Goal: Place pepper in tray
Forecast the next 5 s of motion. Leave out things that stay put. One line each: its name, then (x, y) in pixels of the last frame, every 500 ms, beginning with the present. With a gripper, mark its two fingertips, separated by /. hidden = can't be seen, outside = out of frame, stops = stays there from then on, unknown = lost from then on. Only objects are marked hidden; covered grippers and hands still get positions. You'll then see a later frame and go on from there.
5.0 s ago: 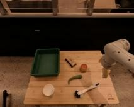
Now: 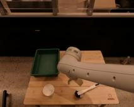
robot's right gripper: (79, 83)/(65, 71) (74, 82)/(59, 72) (70, 81)/(55, 71) (67, 80)/(52, 71) (73, 81)/(60, 71) (78, 81)/(66, 69) (77, 81)/(68, 68) (78, 81)/(70, 68) (79, 81)/(72, 68) stops

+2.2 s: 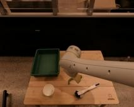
robot's right gripper: (77, 81)/(63, 70) (77, 81)/(66, 69) (78, 81)/(68, 68) (78, 81)/(70, 68) (80, 80)/(73, 67) (79, 81)/(72, 68) (78, 80)/(71, 68) (78, 80)/(71, 68) (78, 79)/(71, 67) stops

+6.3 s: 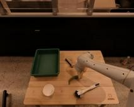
green chili pepper: (75, 78) (74, 77) (73, 76) (72, 75) (67, 71) (62, 68) stops
robot's right gripper: (78, 76)/(72, 66) (78, 75)/(72, 66) (76, 73)/(73, 67) (76, 71)/(74, 68) (76, 67)/(76, 67) (76, 66)/(76, 66) (78, 66)/(73, 61) (81, 69)/(71, 62) (82, 67)/(70, 61) (79, 68)/(67, 64) (76, 69)/(63, 65)

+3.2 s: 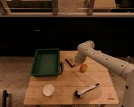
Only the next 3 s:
robot's right gripper: (79, 68)/(72, 61) (81, 69)/(71, 62) (81, 67)/(69, 62) (78, 69)/(66, 64) (75, 69)/(63, 65) (73, 69)/(61, 66) (73, 69)/(61, 67)

